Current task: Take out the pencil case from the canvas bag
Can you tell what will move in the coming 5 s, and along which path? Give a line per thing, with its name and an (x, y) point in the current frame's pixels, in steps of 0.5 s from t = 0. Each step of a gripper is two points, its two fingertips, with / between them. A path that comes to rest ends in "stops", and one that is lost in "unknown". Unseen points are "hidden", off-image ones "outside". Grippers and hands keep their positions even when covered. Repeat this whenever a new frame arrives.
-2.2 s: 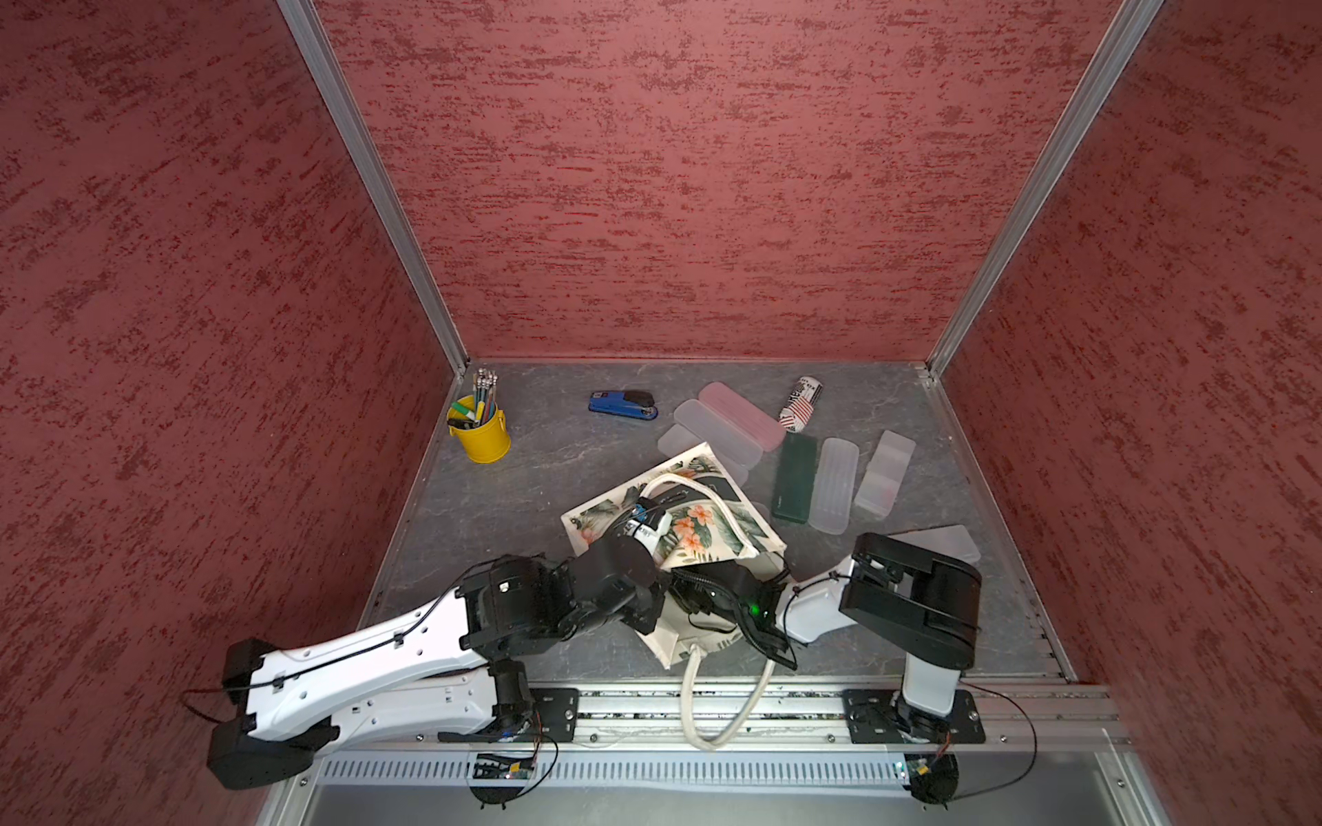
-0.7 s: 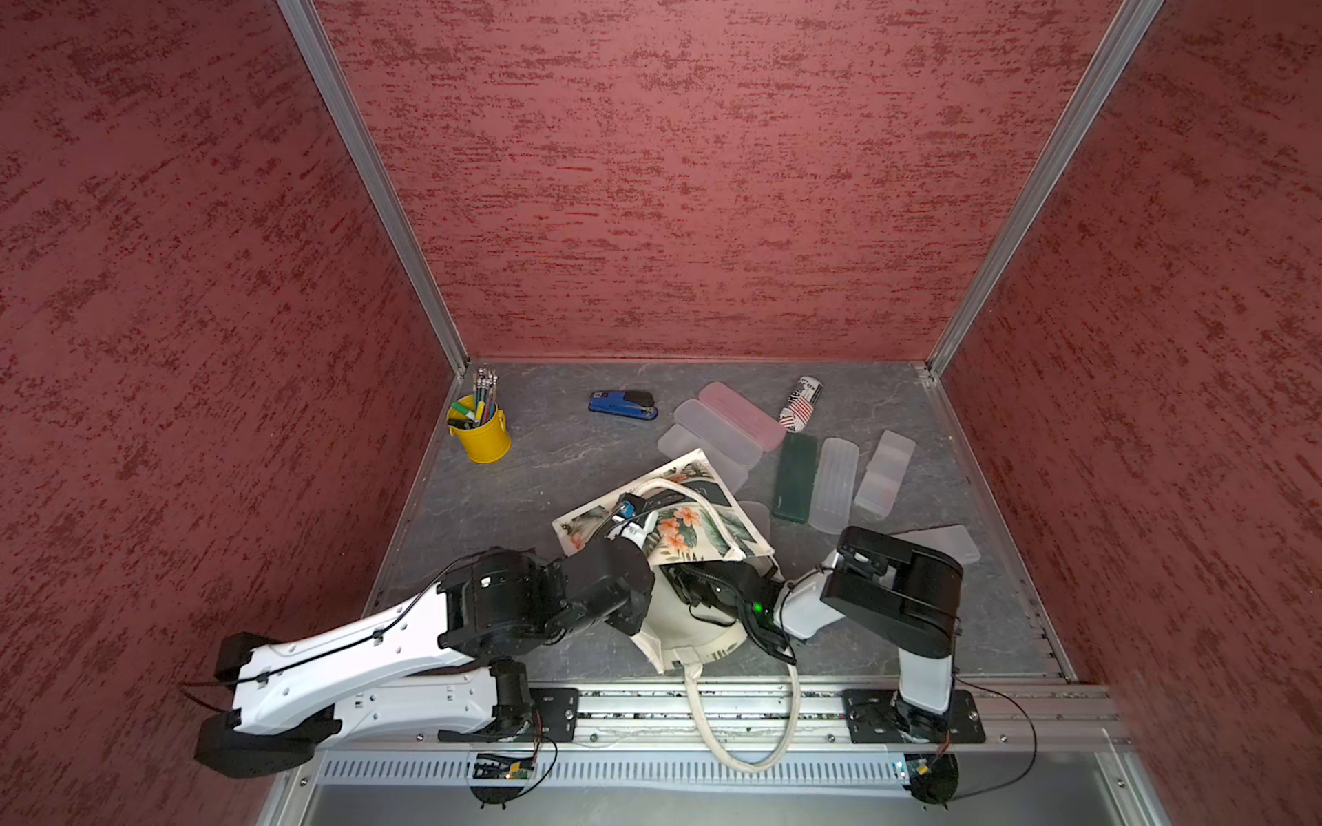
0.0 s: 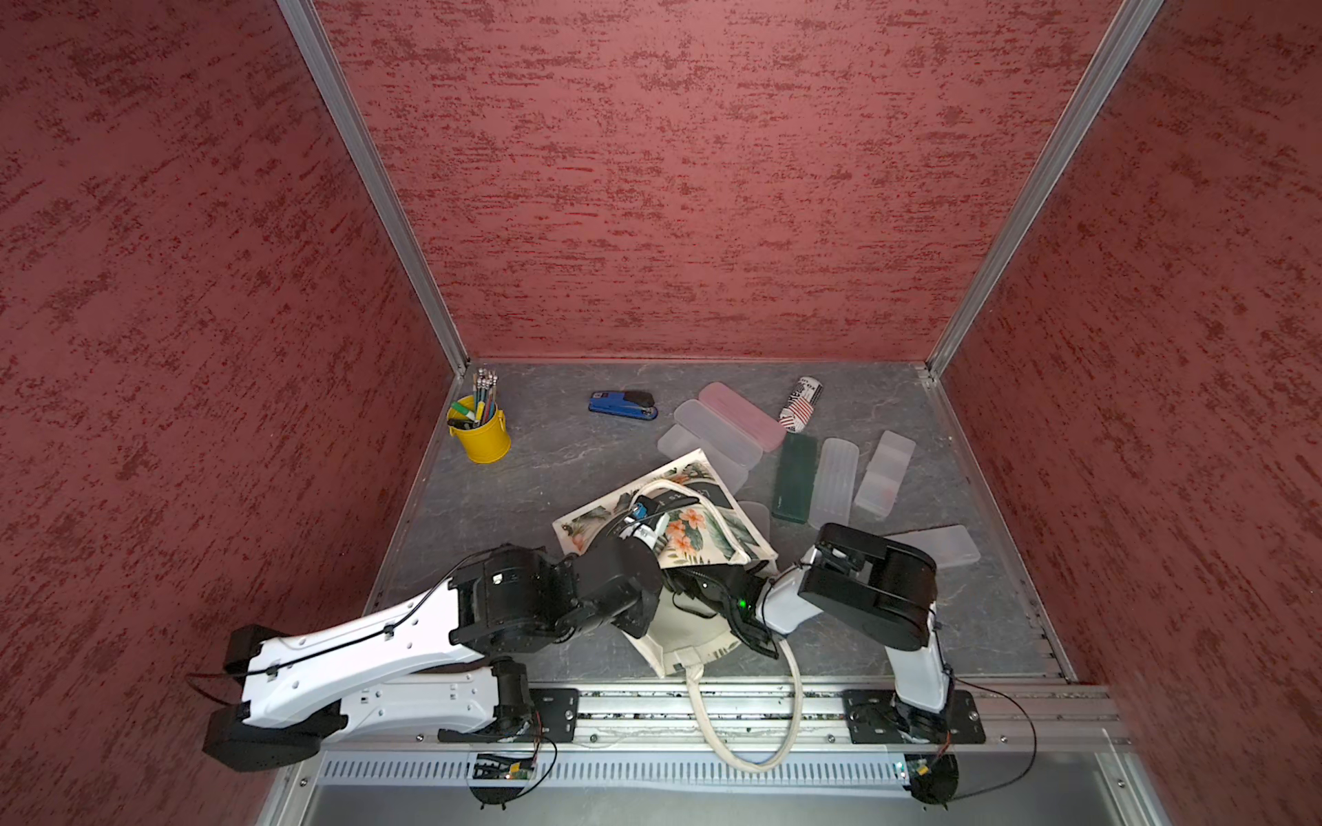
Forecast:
floral canvas tote bag: (669, 560) (665, 558) (662, 562) (662, 561) (682, 546) (668, 523) (635, 513) (608, 532) (609, 540) stops
translucent plastic pencil case: hidden hidden hidden hidden hidden hidden (689, 513) (728, 520) (767, 549) (799, 574) (807, 584)
robot's left gripper: (654, 579)/(658, 582) (645, 582)/(649, 584) (643, 587)/(647, 589) (631, 578)/(635, 580) (615, 555)/(619, 557) (590, 515)/(595, 516) (583, 501)/(588, 501) (548, 508)/(553, 508) (547, 521)/(551, 521) stops
robot's right gripper: (640, 523)/(651, 546) (626, 504)/(636, 518) (634, 523)/(642, 538) (628, 527)/(635, 538) (621, 532)/(632, 537) (634, 538)/(647, 534) (659, 547)/(671, 538) (704, 532)/(716, 525) (754, 564)/(770, 563) (775, 590)/(790, 593) (785, 596)/(799, 604)

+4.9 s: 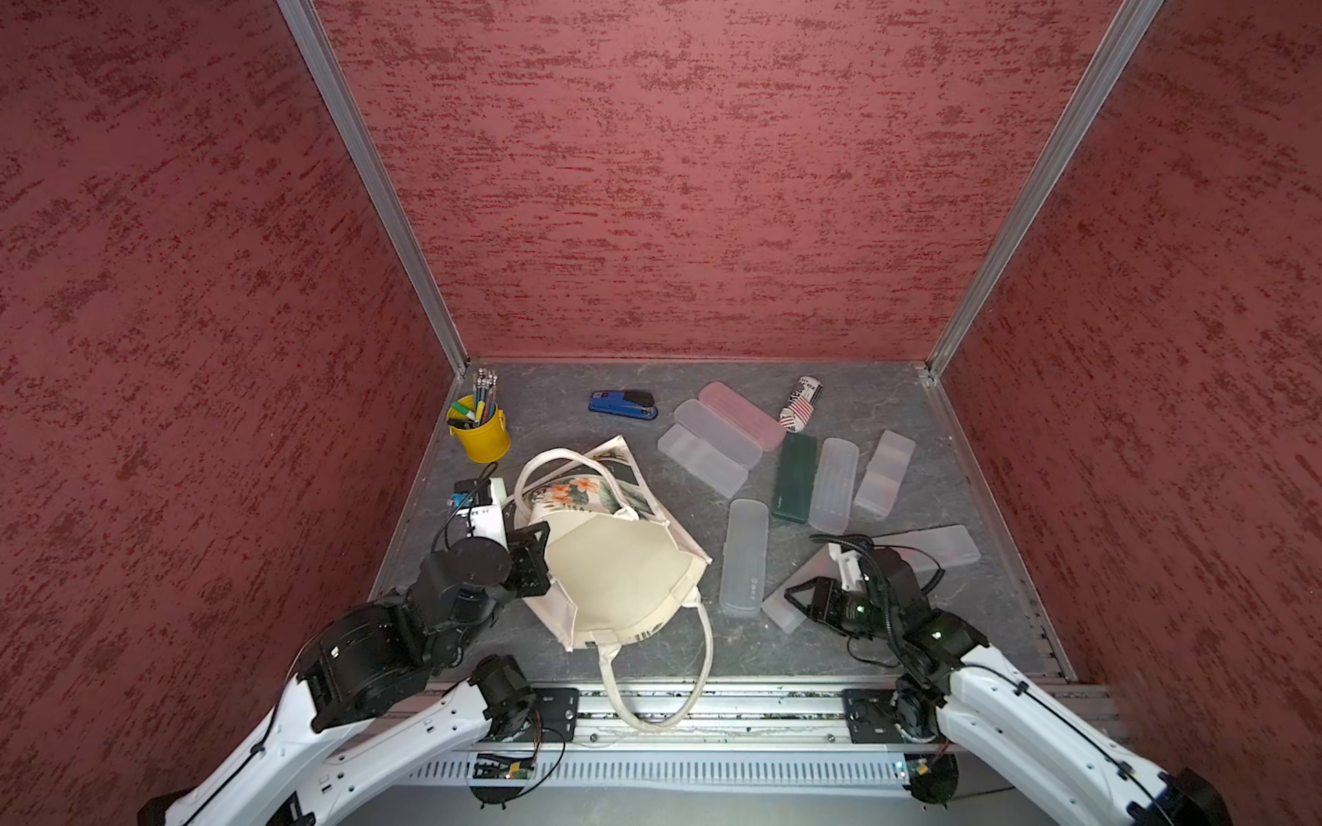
floral canvas tote bag: (609, 549) (610, 549) (612, 549) (615, 548) (620, 537) (622, 533) (609, 508) (592, 477) (575, 446) stops
robot's left gripper: (544, 527)/(548, 527) (544, 527)/(548, 527) (546, 526)/(550, 526) (550, 525)/(554, 524) (557, 512)/(561, 511) (555, 509)/(559, 508) (553, 501)/(557, 500) (525, 453)/(530, 451) (511, 434)/(514, 432) (512, 418)/(515, 415) (487, 426)/(521, 400)
robot's right gripper: (785, 596)/(799, 604) (784, 580)/(818, 598) (808, 563)/(845, 584) (786, 562)/(815, 574) (718, 599)/(746, 594) (700, 569)/(719, 564) (685, 542)/(686, 542) (639, 447)/(640, 447) (627, 444)/(628, 444) (632, 445)/(633, 446) (632, 433)/(633, 434)

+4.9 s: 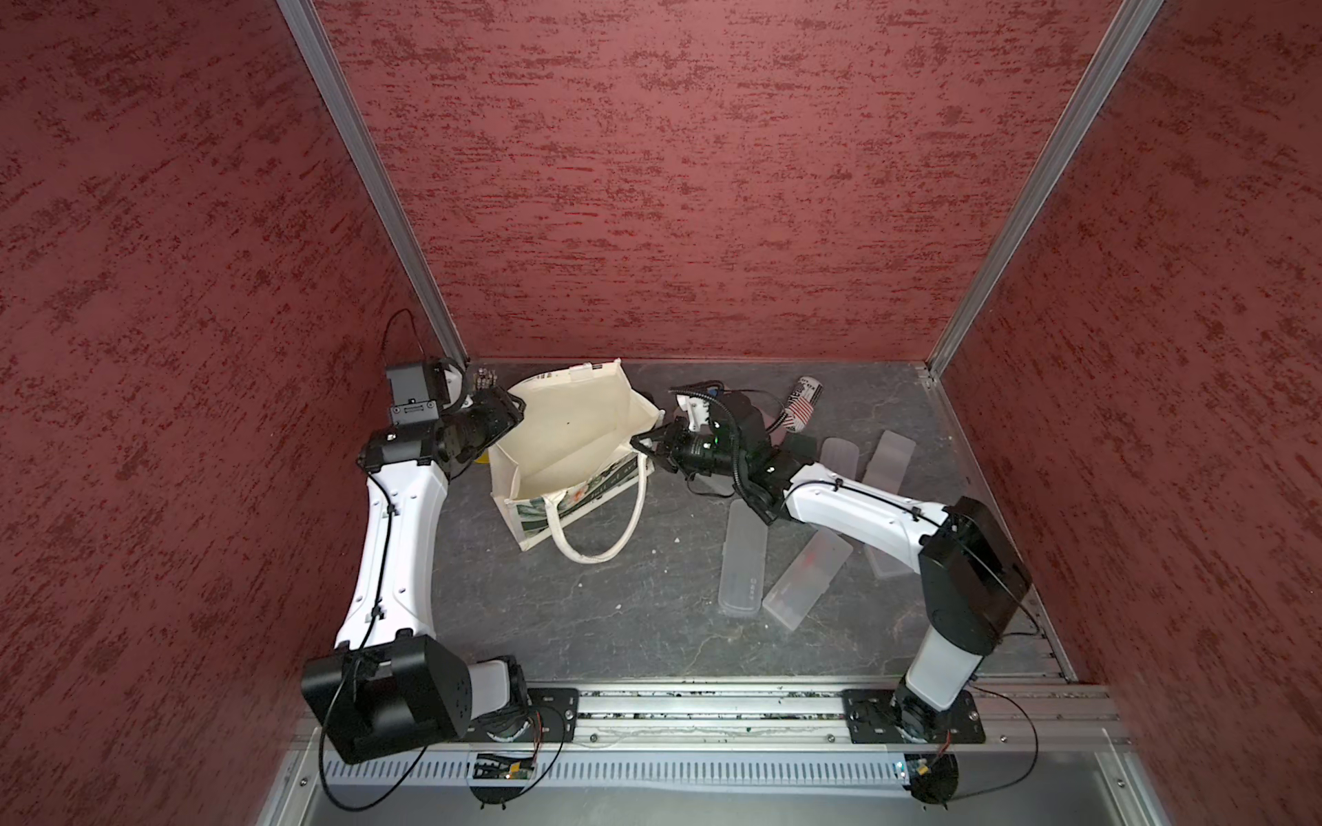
floral canvas tote bag: (572, 450) (572, 448) (571, 448) (570, 448) (570, 448) (569, 441) (567, 425) (566, 414) stops
robot's left gripper: (495, 426)/(522, 404) (437, 434)/(489, 403) (452, 505)/(503, 476) (480, 520)/(523, 492) (500, 532)/(542, 502) (496, 498)/(544, 476) (479, 484)/(525, 461) (482, 472)/(529, 453) (489, 469)/(537, 454) (506, 461)/(555, 453) (507, 459)/(556, 452)
robot's right gripper: (634, 437)/(635, 439) (622, 416)/(632, 426) (633, 408)/(652, 420) (727, 423)/(751, 433) (806, 421)/(837, 438) (861, 436)/(901, 459) (886, 449)/(930, 478) (899, 460)/(943, 490) (917, 479)/(963, 511) (932, 481)/(975, 518) (928, 478)/(976, 512)

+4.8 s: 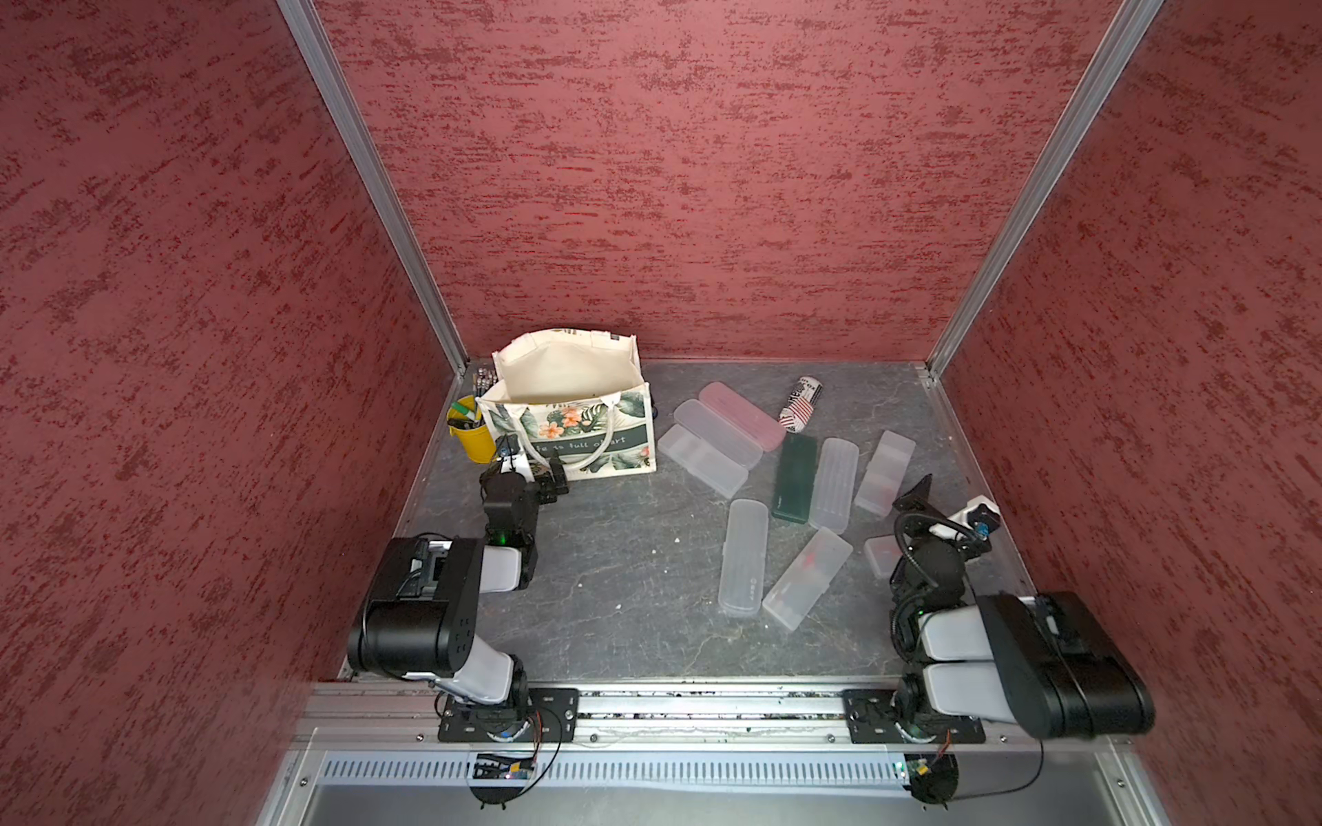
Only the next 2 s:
robot's right gripper: (931, 478)/(977, 513) (916, 468)/(967, 496) (884, 458)/(937, 474) stops

